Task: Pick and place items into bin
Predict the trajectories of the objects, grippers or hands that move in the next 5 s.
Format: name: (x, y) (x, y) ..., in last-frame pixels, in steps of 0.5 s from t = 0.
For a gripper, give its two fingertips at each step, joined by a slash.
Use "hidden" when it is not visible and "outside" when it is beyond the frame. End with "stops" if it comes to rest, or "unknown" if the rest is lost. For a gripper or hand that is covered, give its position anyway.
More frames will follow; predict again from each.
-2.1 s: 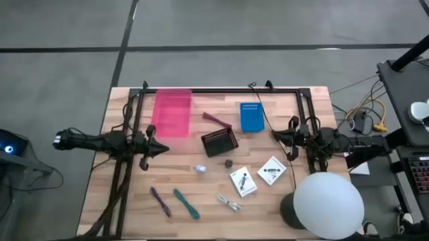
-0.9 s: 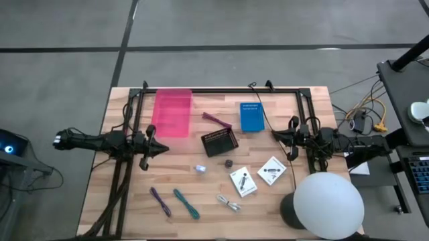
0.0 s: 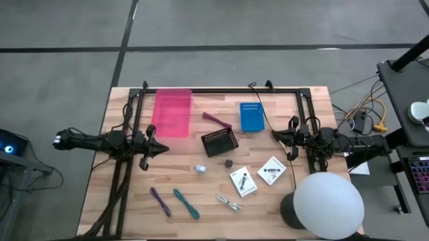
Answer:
robot's left gripper: (171, 151)/(171, 151) (171, 151)/(171, 151) (171, 151)/(171, 151) (170, 150)/(170, 150) (168, 139)/(168, 139) (154, 118)/(153, 119) (160, 103)/(161, 110) (189, 101)/(192, 108) (208, 97)/(210, 105) (215, 104)/(217, 110) (215, 108)/(217, 115)
robot's right gripper: (272, 133)/(272, 133) (272, 133)/(272, 133) (272, 133)/(272, 133) (278, 126)/(278, 126) (283, 114)/(283, 114) (283, 114)/(283, 114) (282, 114)/(282, 114) (279, 120)/(279, 117) stops

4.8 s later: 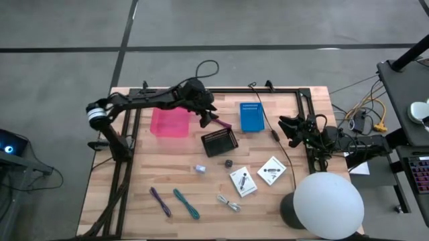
maroon coiled cable: (217, 120) (217, 120) (217, 120) (217, 120) (217, 120) (219, 114) (211, 106) (193, 99) (177, 93) (176, 98) (176, 102)
robot's left gripper: (216, 110)/(218, 116) (212, 111)/(214, 118) (210, 111)/(210, 117) (208, 113)/(209, 120) (208, 115)/(208, 119) (208, 116)/(208, 116) (204, 106)/(204, 106) (178, 98)/(178, 98) (165, 92)/(165, 92) (165, 97)/(165, 97) (166, 95)/(166, 97)

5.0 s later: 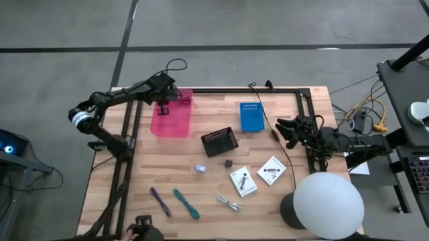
robot's left gripper: (166, 95)/(166, 97) (167, 92)/(169, 96) (185, 102)/(188, 105) (191, 128)/(192, 132) (183, 160)/(186, 161) (165, 182)/(170, 182) (157, 191)/(162, 192) (153, 193)/(158, 193) (153, 191)/(159, 191) (153, 191)/(158, 191) (157, 194)/(158, 194)

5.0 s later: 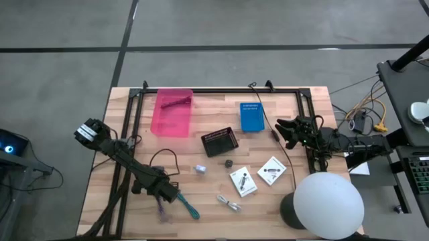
purple coiled cable: (160, 206) (152, 208) (162, 196) hidden hidden hidden hidden (175, 103) (176, 107) stops
robot's left gripper: (157, 194)/(158, 194) (157, 194)/(157, 194) (169, 181)/(169, 181) (186, 136)/(186, 136) (189, 113)/(189, 113) (183, 101)/(183, 101) (184, 101)/(184, 101) (182, 99)/(182, 99) (181, 96)/(182, 102) (191, 106)/(192, 113) (201, 146)/(198, 154)

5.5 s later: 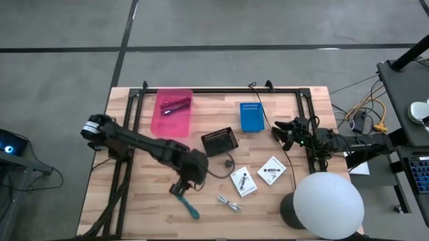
teal coiled cable: (187, 204) (187, 204) (187, 204) (187, 204) (186, 201) (186, 176) (186, 151) (184, 129) (179, 112) stops
robot's left gripper: (197, 180)/(192, 187) (191, 195)/(186, 202) (184, 198)/(180, 206) (187, 198)/(182, 205) (182, 199)/(182, 200) (172, 187)/(172, 188) (184, 161)/(183, 162) (183, 121)/(183, 121) (177, 108)/(177, 109) (174, 112)/(174, 112) (173, 114)/(174, 115)

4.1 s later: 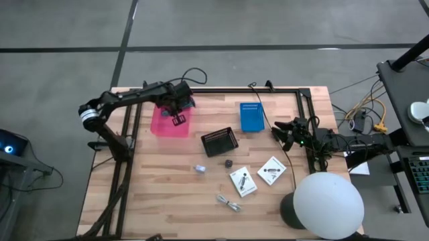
robot's left gripper: (176, 109)/(176, 109) (174, 113)/(174, 114) (174, 113)/(174, 115) (175, 109)/(177, 113) (203, 116)/(204, 121) (219, 132)/(218, 137) (214, 158)/(212, 164) (204, 167)/(202, 172) (200, 165)/(198, 172) stops

